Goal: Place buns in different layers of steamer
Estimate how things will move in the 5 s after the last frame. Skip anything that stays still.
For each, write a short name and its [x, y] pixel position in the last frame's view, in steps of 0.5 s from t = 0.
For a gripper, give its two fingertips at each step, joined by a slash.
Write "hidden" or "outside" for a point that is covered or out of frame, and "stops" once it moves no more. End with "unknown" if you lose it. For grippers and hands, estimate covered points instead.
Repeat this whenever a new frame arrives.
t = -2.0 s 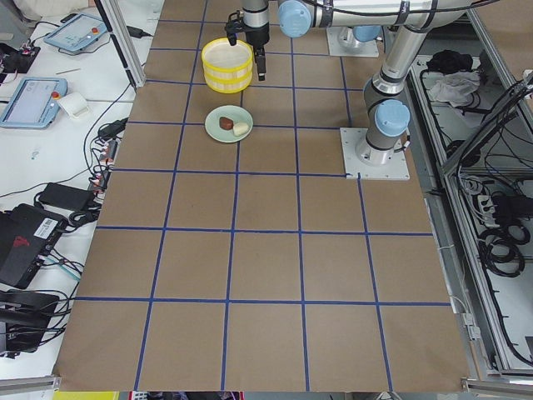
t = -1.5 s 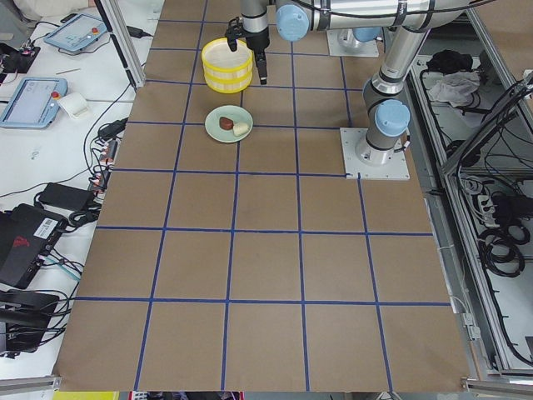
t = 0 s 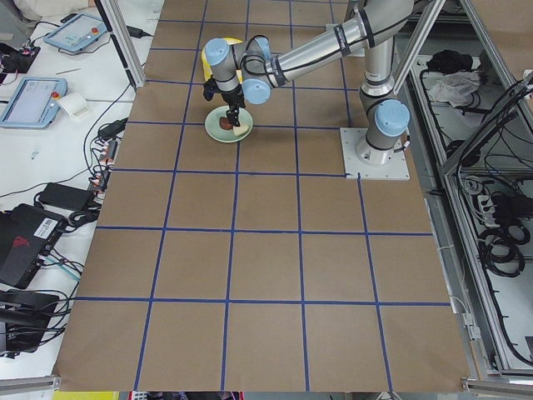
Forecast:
white bun: [241, 128] [241, 128] [241, 128] [241, 128] [241, 128] [241, 128] [241, 128] [239, 121] [236, 113] [231, 94] [226, 72]
yellow steamer layer: [227, 59] [227, 59] [227, 59] [227, 59] [227, 59] [227, 59] [227, 59] [225, 55] [223, 51] [225, 33] [230, 12]
robot's left gripper: [239, 126]/[243, 109] [237, 135]/[241, 118] [238, 137]/[242, 120] [237, 136]/[242, 119] [234, 136]/[239, 119] [235, 137]/[240, 120] [237, 136]/[242, 120] [238, 131]/[239, 126] [236, 117]/[237, 114] [234, 101]/[234, 99] [225, 74]/[226, 72]
robot's right gripper: [235, 1]/outside [235, 2]/outside [228, 18]/[228, 7] [222, 39]/[223, 28] [223, 48]/[224, 37] [223, 49]/[224, 40] [224, 49]/[224, 44] [224, 47]/[224, 45] [225, 41]/[225, 40] [226, 24]/[226, 23] outside

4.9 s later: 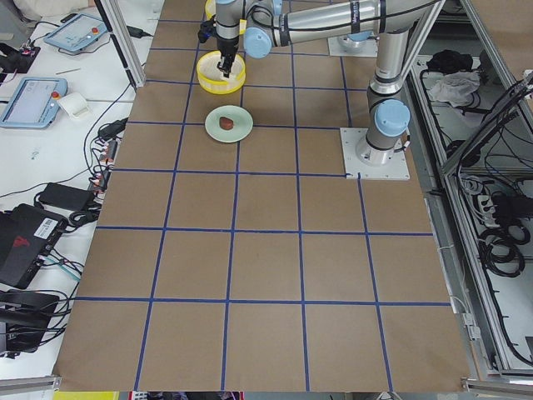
white bun: [227, 73] [223, 67] [219, 61] [216, 63] [215, 74] [215, 74] [215, 74] hidden hidden hidden hidden
yellow steamer layer: [229, 13] [233, 8] [237, 3] [239, 1] [239, 1] hidden hidden hidden [216, 52] [218, 55] [220, 59]
robot's left gripper: [227, 78]/[228, 76] [222, 64]/[223, 62] [218, 59]/[219, 57] [217, 62]/[218, 60] [215, 65]/[220, 53] [219, 67]/[225, 51] [217, 94]/[224, 78] [222, 118]/[231, 103] [222, 125]/[230, 110] [223, 131]/[232, 115] [227, 132]/[233, 121]
robot's right gripper: [229, 1]/outside outside outside outside outside outside [228, 1]/outside [220, 26]/[220, 25] [219, 39]/[220, 38] [223, 44]/[224, 43] [225, 45]/[225, 44]

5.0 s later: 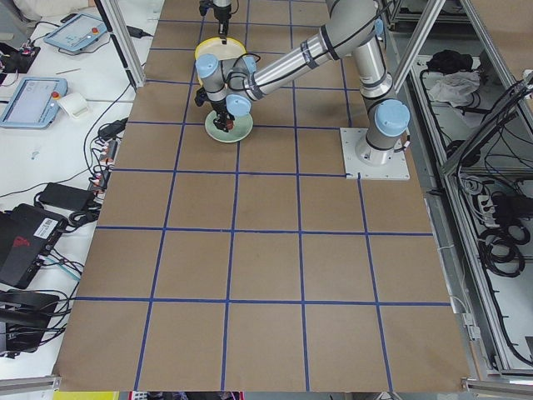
brown bun: [226, 123] [225, 118] [224, 115] [223, 113] [222, 112] [221, 92] [219, 71] [217, 54] [217, 51] [217, 55] [216, 57]
robot's left gripper: [227, 132]/[233, 121] [226, 125]/[228, 121] [225, 120]/[226, 118] [224, 117]/[226, 115] [224, 117]/[225, 115] [222, 107]/[223, 106] [218, 78]/[219, 76] [218, 56]/[220, 54] [218, 56]/[220, 54] [219, 58]/[221, 54] [219, 57]/[227, 42]
robot's right gripper: [225, 45]/[225, 44] [225, 46]/[225, 45] [225, 46]/[225, 45] [225, 47]/[225, 45] [224, 47]/[225, 44] [224, 41]/[225, 36] [236, 8]/[236, 2] outside stops

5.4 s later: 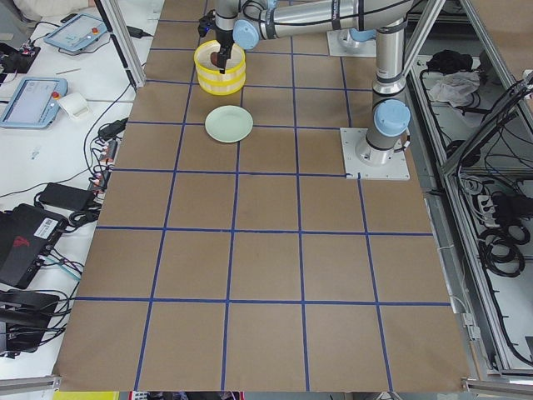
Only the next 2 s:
robot's left gripper: [222, 74]/[228, 59] [238, 84]/[239, 68] [252, 73]/[252, 56] [255, 72]/[255, 56] [256, 73]/[256, 57]

